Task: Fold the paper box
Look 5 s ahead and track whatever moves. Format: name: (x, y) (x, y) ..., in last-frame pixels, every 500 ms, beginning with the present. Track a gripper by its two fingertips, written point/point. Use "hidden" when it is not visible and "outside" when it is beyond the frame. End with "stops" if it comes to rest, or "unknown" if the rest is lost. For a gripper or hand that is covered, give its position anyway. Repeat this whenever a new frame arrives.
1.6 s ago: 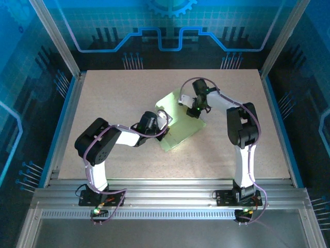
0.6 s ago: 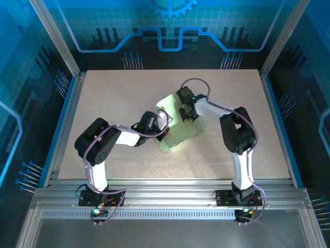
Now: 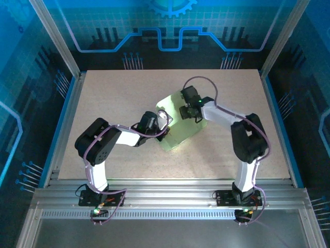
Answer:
robot's right gripper: (185, 113)/(194, 110) (198, 114)/(205, 112) (200, 120)/(202, 119) (202, 117)/(202, 117) (195, 118)/(195, 118) (193, 119)/(196, 117) (194, 115)/(201, 113) (215, 111)/(217, 112) (207, 117)/(207, 117) (204, 116)/(205, 117) (200, 115)/(203, 117)

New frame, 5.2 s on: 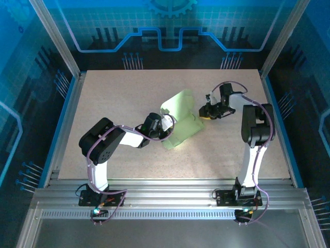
robot's right gripper: (198, 116)/(201, 117) (196, 116)/(201, 117) (194, 117)/(198, 117) (194, 122)/(198, 121) (196, 122)/(197, 121) (196, 122)/(197, 121) (195, 121)/(196, 121) (192, 122)/(196, 120) (194, 118)/(194, 118) (194, 119)/(194, 119) (192, 122)/(197, 120)

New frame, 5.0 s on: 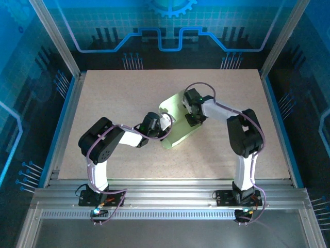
light green paper box: (179, 119) (179, 120) (179, 120) (180, 119) (180, 118) (180, 118) (180, 118) (180, 118) (173, 122) (168, 128) (169, 127)
robot's left gripper: (169, 127)/(170, 127) (170, 127)/(170, 127) (170, 127)/(170, 127) (170, 127)/(170, 127) (170, 126)/(170, 127) (170, 126)/(170, 127) (170, 126)/(171, 127) (171, 126)/(171, 127) (164, 129)/(164, 129) (161, 135)/(161, 135) (161, 135)/(161, 135)
robot's right gripper: (192, 122)/(197, 120) (208, 126)/(212, 126) (203, 128)/(204, 129) (201, 125)/(205, 126) (199, 111)/(204, 110) (193, 116)/(196, 114) (194, 118)/(195, 117) (195, 118)/(195, 118) (189, 121)/(189, 121) (186, 127)/(186, 127) (184, 129)/(187, 128)

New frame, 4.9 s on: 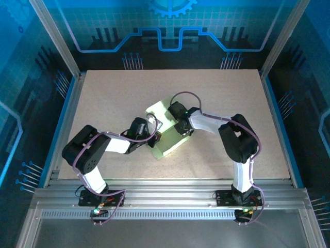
light green paper box: (168, 128) (171, 127) (173, 127) (175, 128) (175, 128) (175, 128) (175, 128) (175, 128) (175, 127) (175, 126) (175, 124)
robot's left gripper: (161, 135)/(161, 135) (162, 136)/(163, 136) (163, 136)/(164, 136) (166, 136)/(167, 136) (166, 136)/(167, 136) (166, 136)/(167, 136) (166, 136)/(167, 136) (166, 136)/(167, 136) (166, 136)/(167, 136) (163, 135)/(169, 141) (156, 130)/(169, 138)
robot's right gripper: (185, 129)/(187, 128) (185, 127)/(190, 125) (188, 124)/(195, 122) (187, 120)/(188, 120) (189, 125)/(189, 125) (189, 125)/(189, 125) (187, 127)/(187, 127) (188, 122)/(193, 123) (190, 129)/(193, 128) (192, 128)/(192, 128) (192, 127)/(192, 127)

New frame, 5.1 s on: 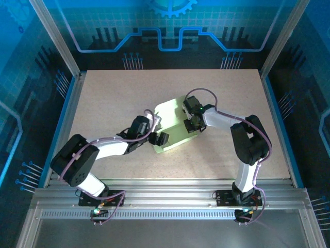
light green paper box: (174, 124) (174, 123) (174, 123) (173, 122) (172, 120) (170, 119) (168, 119) (166, 118) (165, 118) (166, 120) (167, 123)
robot's left gripper: (153, 128)/(167, 135) (147, 128)/(156, 130) (154, 129)/(159, 130) (159, 128)/(163, 128) (159, 129)/(163, 127) (161, 128)/(164, 124) (161, 126)/(163, 122) (161, 125)/(162, 120) (161, 124)/(163, 118) (154, 125)/(161, 117) (140, 125)/(152, 124)
robot's right gripper: (192, 127)/(192, 127) (192, 127)/(192, 127) (192, 127)/(192, 127) (191, 127)/(191, 127) (190, 127)/(190, 127) (188, 127)/(188, 127) (186, 128)/(186, 128) stops

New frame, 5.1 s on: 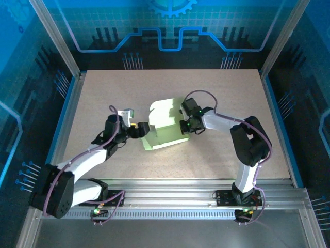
light green paper box: (168, 123) (178, 119) (184, 115) (184, 115) (184, 115) (182, 116) (181, 116) (180, 115) (180, 111) (180, 107) (179, 106)
robot's left gripper: (136, 125)/(148, 125) (135, 130)/(145, 127) (152, 137)/(160, 129) (164, 135)/(169, 129) (166, 134)/(170, 129) (171, 129)/(177, 125) (177, 131)/(183, 128) (171, 125)/(181, 121) (130, 129)/(139, 121) (135, 128)/(141, 120) (149, 122)/(153, 116)
robot's right gripper: (185, 129)/(185, 129) (196, 127)/(197, 127) (199, 125)/(199, 125) (198, 126)/(199, 126) (198, 126)/(198, 126) (198, 126)/(198, 126) (196, 126)/(196, 126) (196, 126)/(196, 126) (196, 126)/(196, 126) (194, 121)/(194, 121) (193, 121)/(193, 121)

